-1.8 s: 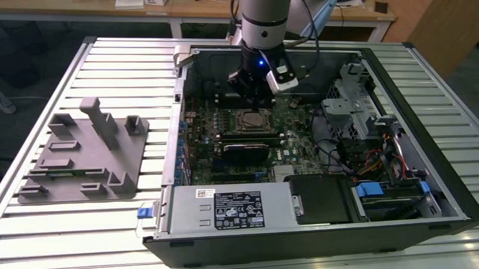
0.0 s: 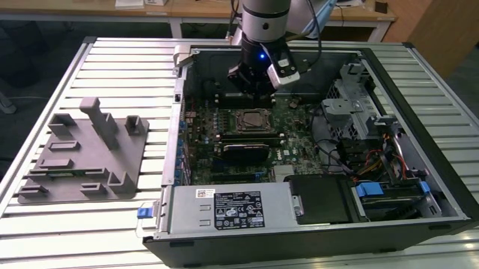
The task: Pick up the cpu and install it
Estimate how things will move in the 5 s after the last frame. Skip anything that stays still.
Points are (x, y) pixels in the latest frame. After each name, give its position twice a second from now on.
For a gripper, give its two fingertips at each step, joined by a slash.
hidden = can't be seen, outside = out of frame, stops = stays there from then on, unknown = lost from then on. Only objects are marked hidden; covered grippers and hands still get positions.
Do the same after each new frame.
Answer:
gripper: (255, 105)/(255, 105) (255, 105)/(255, 105) (255, 106)/(255, 106) (255, 107)/(255, 107) (256, 110)/(255, 110) (256, 112)/(256, 112) (256, 116)/(256, 116) (256, 119)/(256, 119) (254, 121)/(254, 121) stops

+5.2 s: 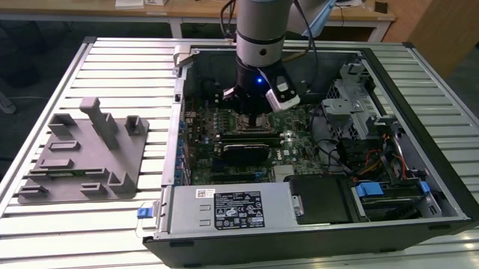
gripper: (251, 123)/(250, 123) (246, 125)/(246, 125) (244, 126)/(244, 126) (244, 126)/(244, 126) (244, 128)/(243, 128) (242, 130)/(242, 130) (242, 132)/(241, 132) (240, 131)/(240, 131) (238, 132)/(238, 132) stops

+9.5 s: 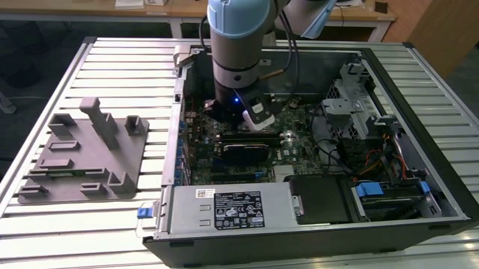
gripper: (234, 128)/(234, 128) (234, 126)/(234, 126) (234, 125)/(234, 125) (234, 125)/(234, 125) (239, 125)/(239, 125) (246, 125)/(246, 125) (249, 124)/(248, 124) (251, 122)/(250, 122) (254, 118)/(254, 118) stops

